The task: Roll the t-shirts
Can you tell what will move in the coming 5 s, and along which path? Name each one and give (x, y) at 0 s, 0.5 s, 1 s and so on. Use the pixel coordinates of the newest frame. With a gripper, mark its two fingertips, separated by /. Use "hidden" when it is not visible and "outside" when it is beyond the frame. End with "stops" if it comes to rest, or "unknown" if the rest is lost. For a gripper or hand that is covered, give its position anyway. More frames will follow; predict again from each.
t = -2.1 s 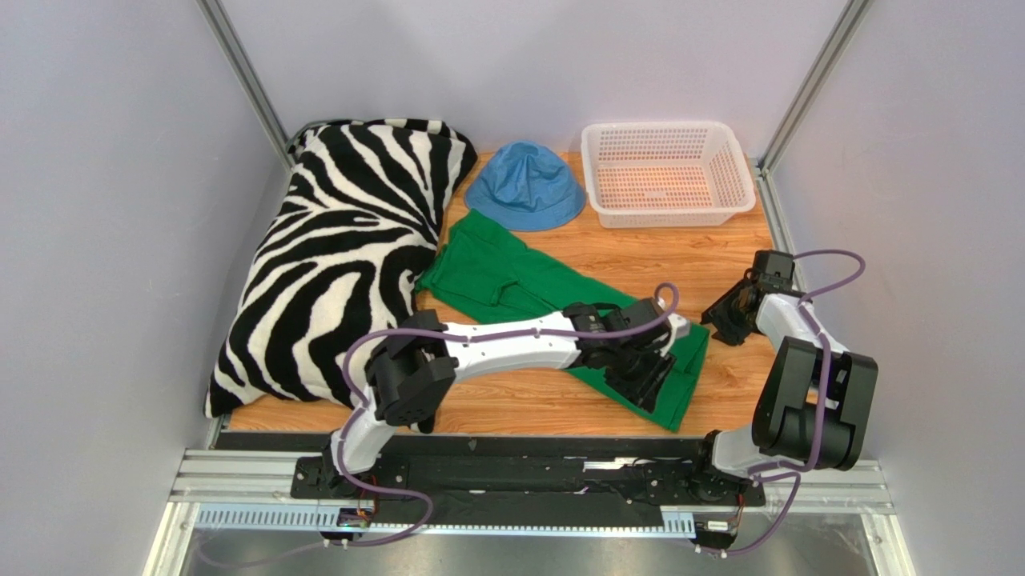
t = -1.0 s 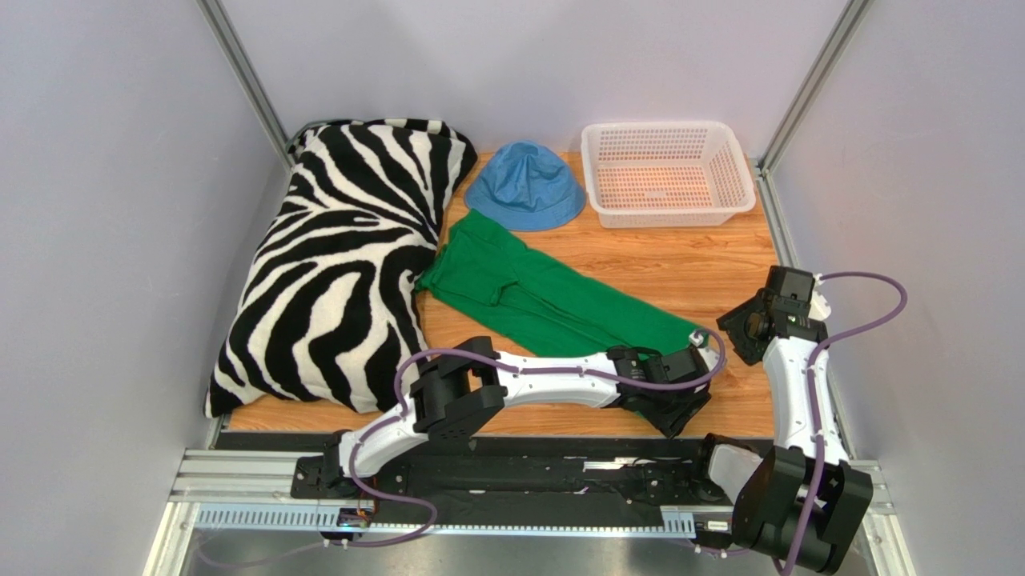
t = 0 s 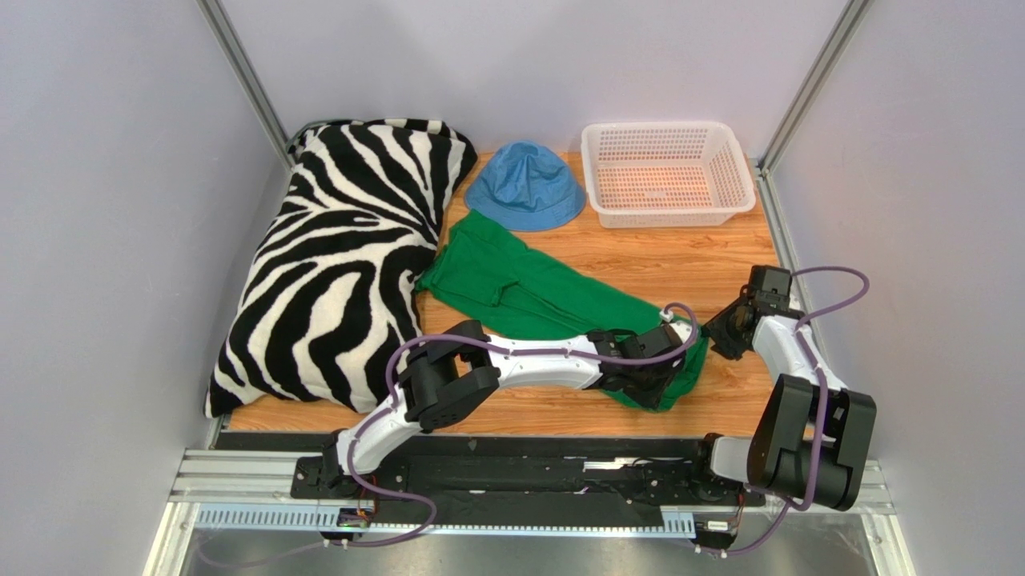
green t-shirt: (561, 314) (561, 314) (554, 306) (548, 302) (545, 302) stops
robot's left gripper: (658, 404)/(658, 404) (657, 405)/(657, 405) (650, 383)/(650, 383) (609, 375)/(609, 375) (600, 374)/(600, 374) (585, 376)/(590, 377) (615, 346)/(615, 346) (629, 360)/(629, 360) (617, 364)/(617, 364) (605, 368)/(605, 368) (613, 396)/(613, 396)
robot's right gripper: (705, 335)/(713, 345) (707, 334)/(710, 338) (707, 319)/(707, 319) (671, 292)/(671, 292) (654, 282)/(654, 282) (633, 281)/(643, 285) (671, 280)/(673, 282) (656, 304)/(667, 313) (658, 303)/(664, 307) (632, 331)/(634, 333) (644, 336)/(645, 338)

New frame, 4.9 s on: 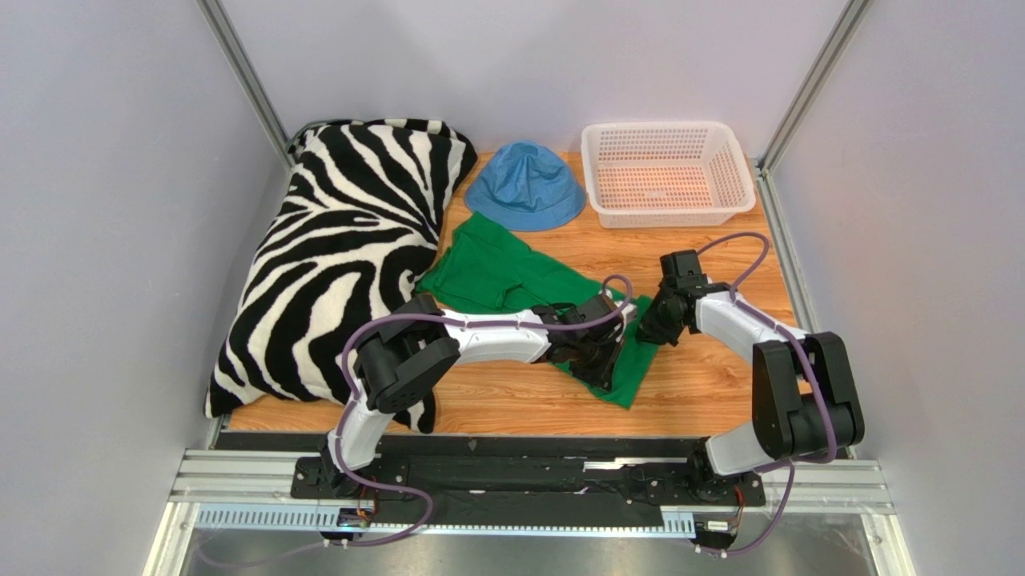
robot's left gripper: (610, 391)/(610, 391) (615, 401)/(615, 401) (621, 395)/(621, 395) (630, 403)/(631, 404) (632, 406)/(638, 410) (631, 409)/(640, 414) stops
robot's right gripper: (640, 335)/(642, 336) (657, 330)/(660, 331) (663, 324)/(664, 325) (674, 308)/(676, 310) (678, 315)/(679, 316) (688, 298)/(694, 303) (688, 308)/(693, 313) (684, 317)/(689, 322) (677, 320)/(685, 328) (677, 323)/(679, 326) (692, 331)/(692, 331)

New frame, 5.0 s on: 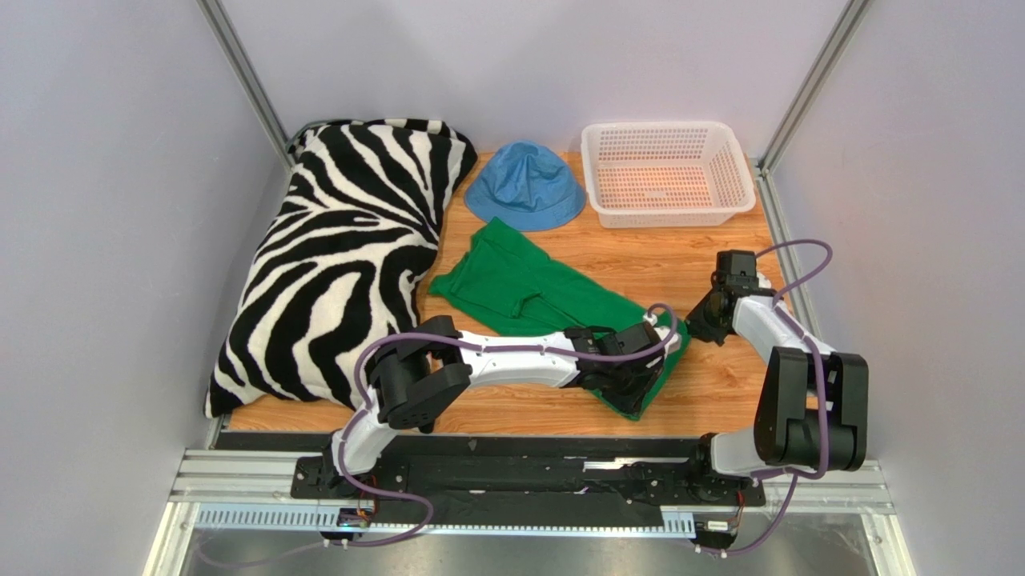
green t-shirt: (557, 315) (556, 312) (557, 314) (557, 315) (554, 314) (550, 311) (546, 309) (543, 307) stops
robot's left gripper: (638, 413)/(638, 413) (632, 401)/(632, 401) (641, 408)/(641, 408) (642, 411)/(642, 411) (636, 407)/(636, 407) (627, 398)/(627, 398) (620, 392)/(620, 392) (611, 388)/(611, 388) (607, 385)/(607, 385) (605, 381)/(605, 381) (600, 377)/(600, 377)
robot's right gripper: (692, 331)/(692, 331) (687, 318)/(687, 318) (691, 323)/(691, 323) (689, 324)/(689, 325) (682, 316)/(683, 316) (680, 310)/(681, 310) (671, 305)/(673, 306) (664, 304)/(666, 304) (659, 300)/(661, 300) (655, 293)/(658, 295) (649, 290)/(656, 293)

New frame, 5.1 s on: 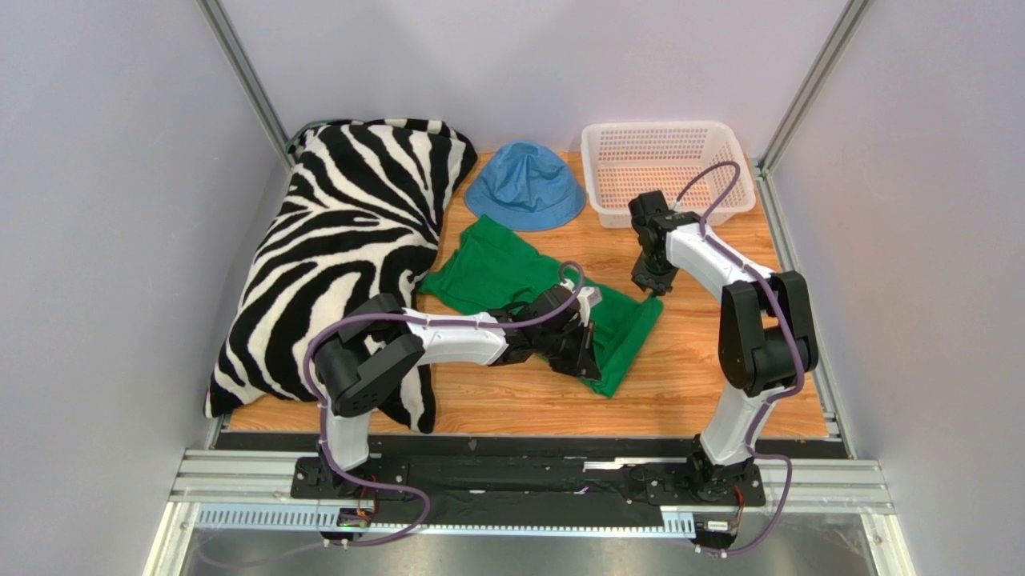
robot's right gripper: (648, 289)/(656, 292) (639, 280)/(652, 287) (652, 280)/(660, 284) (642, 325)/(643, 326) (632, 326)/(633, 327) (624, 326)/(625, 327) (631, 303)/(641, 308) (647, 330)/(655, 334) (643, 333)/(650, 337) (636, 335)/(643, 338) (633, 335)/(640, 338)

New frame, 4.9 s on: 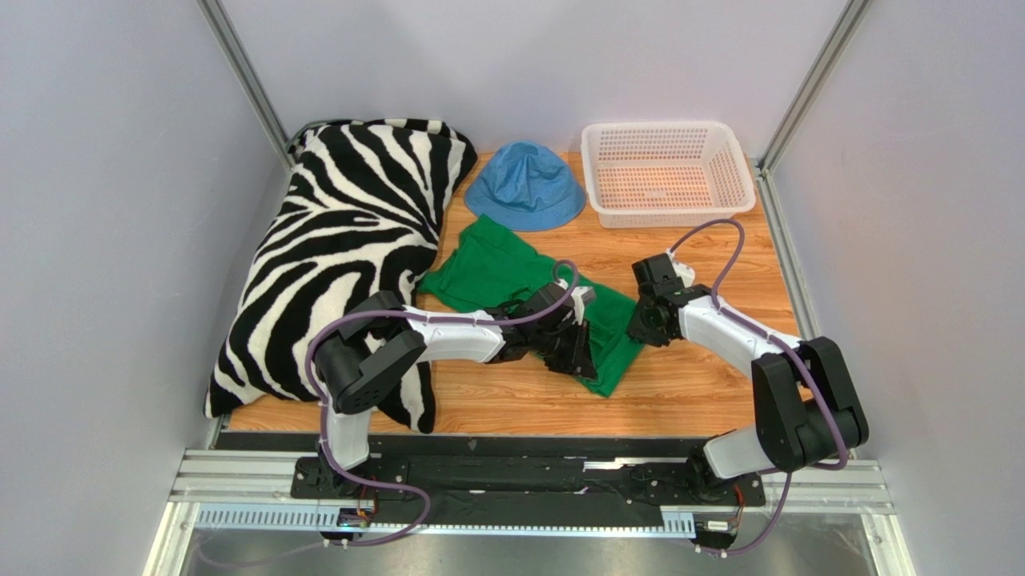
robot's left gripper: (594, 377)/(596, 378) (606, 356)/(616, 359) (605, 355)/(615, 357) (608, 369)/(615, 371) (603, 380)/(603, 380) (601, 382)/(601, 382) (599, 373)/(602, 374) (617, 361)/(619, 362) (611, 372)/(611, 372) stops
robot's right gripper: (633, 335)/(640, 338) (634, 335)/(641, 338) (634, 335)/(641, 338) (634, 335)/(641, 338) (634, 334)/(643, 338) (632, 332)/(642, 336) (632, 335)/(641, 338) (632, 335)/(641, 338) (633, 334)/(643, 337) (641, 312)/(647, 314) (635, 311)/(646, 315)

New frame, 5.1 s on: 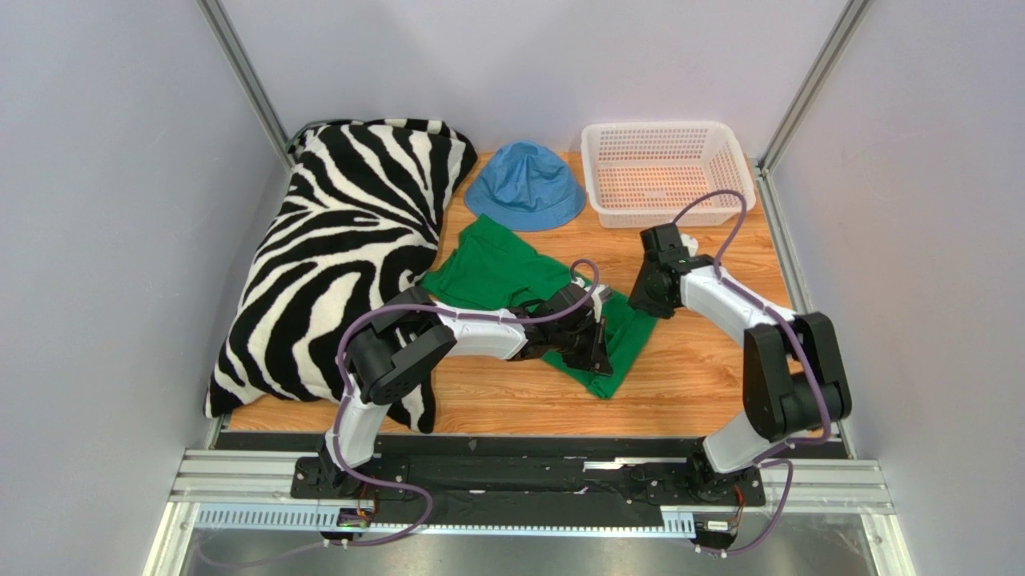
green t-shirt: (538, 304) (538, 304) (538, 304) (538, 304) (550, 305) (551, 306) (551, 306) (551, 306) (551, 306) (553, 306) (561, 319)
robot's left gripper: (611, 373)/(611, 373) (611, 373)/(611, 373) (611, 373)/(611, 373) (611, 374)/(611, 374) (609, 386)/(613, 388) (613, 384)/(629, 398) (615, 377)/(630, 396) (616, 384)/(630, 404) (615, 389)/(624, 402) (616, 393)/(616, 393) (616, 409)/(616, 409)
robot's right gripper: (638, 306)/(651, 311) (654, 330)/(665, 340) (646, 312)/(657, 325) (652, 312)/(655, 316) (668, 323)/(669, 324) (669, 324)/(671, 325) (670, 324)/(671, 325) (670, 323)/(671, 324) (670, 323)/(671, 324) (672, 325)/(673, 326) (672, 325)/(687, 334)

